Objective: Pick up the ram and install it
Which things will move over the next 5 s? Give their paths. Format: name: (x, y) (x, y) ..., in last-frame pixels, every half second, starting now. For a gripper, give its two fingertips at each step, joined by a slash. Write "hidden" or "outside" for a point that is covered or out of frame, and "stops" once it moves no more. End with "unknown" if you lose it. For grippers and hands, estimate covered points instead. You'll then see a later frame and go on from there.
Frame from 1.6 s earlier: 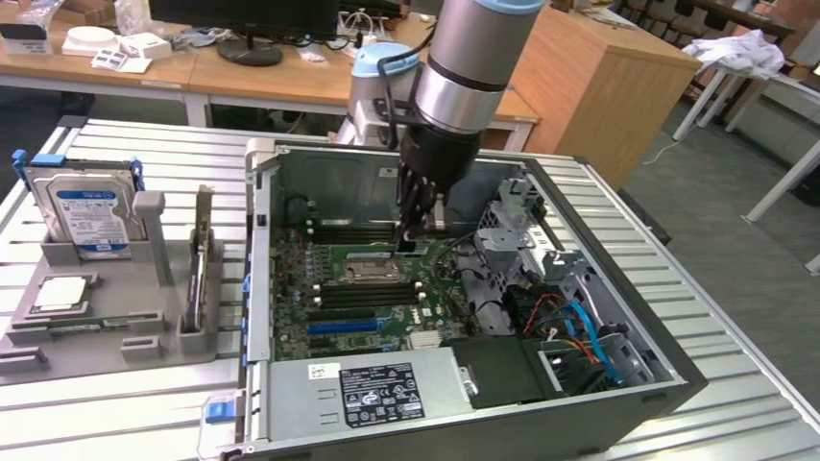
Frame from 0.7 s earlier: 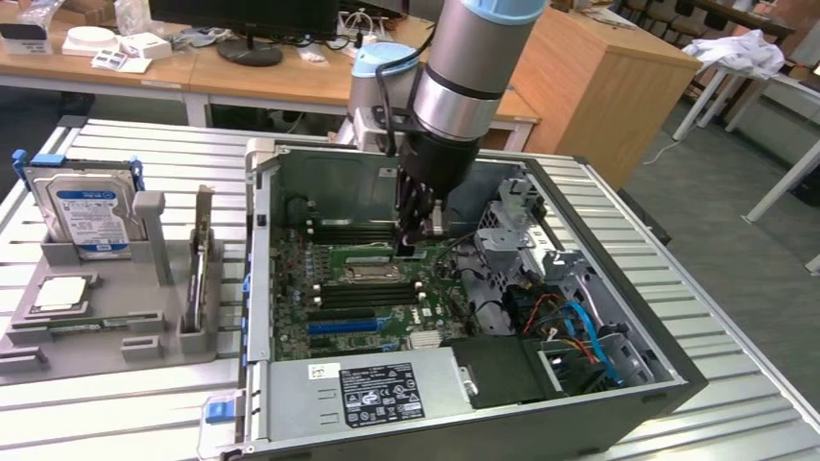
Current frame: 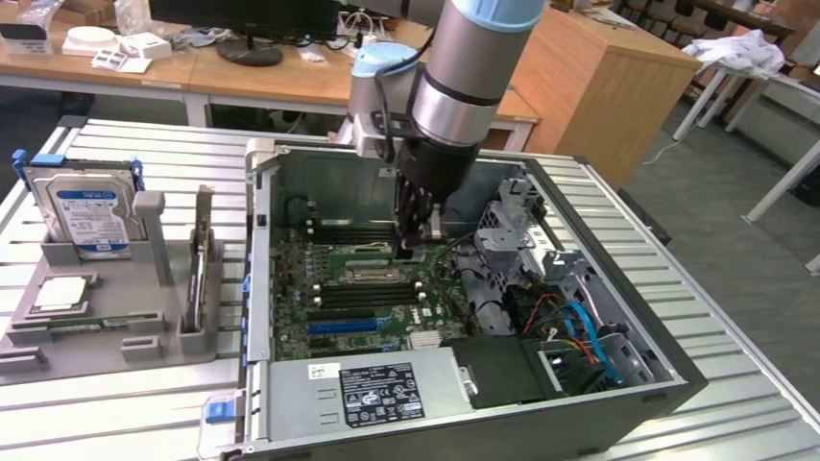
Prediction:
green RAM stick: (379, 262) (378, 265) (377, 267) (377, 270) (377, 272) (376, 274) (376, 276) (375, 277) stops
gripper: (400, 256)/(400, 257) (399, 259)/(399, 260) (399, 261)/(399, 262) (398, 263)/(398, 264) (397, 266)/(397, 267) (397, 268)/(397, 269) (396, 270)/(396, 271) (395, 271)/(396, 273) stops

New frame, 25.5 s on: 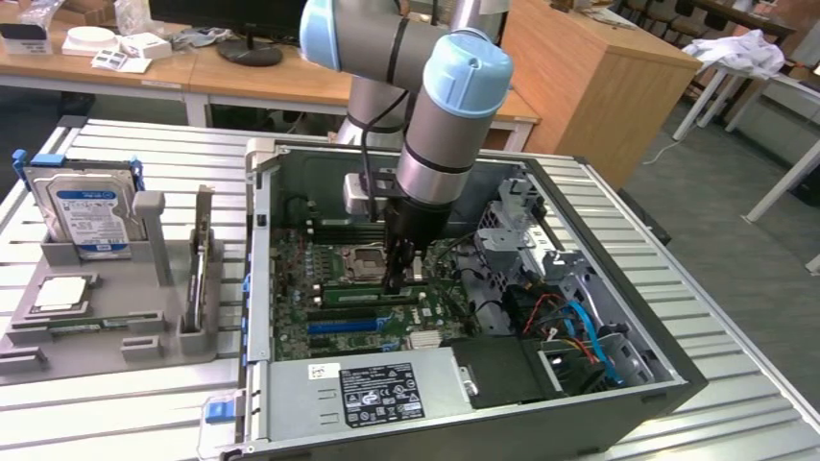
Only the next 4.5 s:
gripper: (388, 290)/(389, 295) (388, 290)/(389, 295) (389, 285)/(390, 291) (391, 278)/(392, 283) (394, 269)/(395, 275) (396, 262)/(397, 268) (397, 256)/(399, 261) (399, 250)/(401, 255) (401, 245)/(402, 250) (403, 238)/(404, 243)

